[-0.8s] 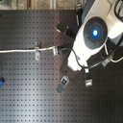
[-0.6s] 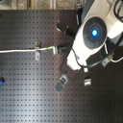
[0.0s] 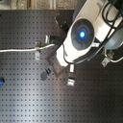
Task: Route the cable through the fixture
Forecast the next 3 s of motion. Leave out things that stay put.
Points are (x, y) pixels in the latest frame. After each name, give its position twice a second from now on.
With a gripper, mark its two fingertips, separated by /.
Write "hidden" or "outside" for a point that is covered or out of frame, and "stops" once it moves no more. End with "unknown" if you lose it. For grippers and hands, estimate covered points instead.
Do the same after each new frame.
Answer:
white cable: (65, 43) (65, 42) (65, 41) (65, 41) (65, 40) (65, 39) (66, 38)
robot's right gripper: (73, 49)/(74, 49) (72, 50)/(73, 50) (72, 49)/(73, 49) (72, 49)/(73, 49) (71, 48)/(72, 48) (73, 44)/(74, 43) (73, 43)/(74, 43)

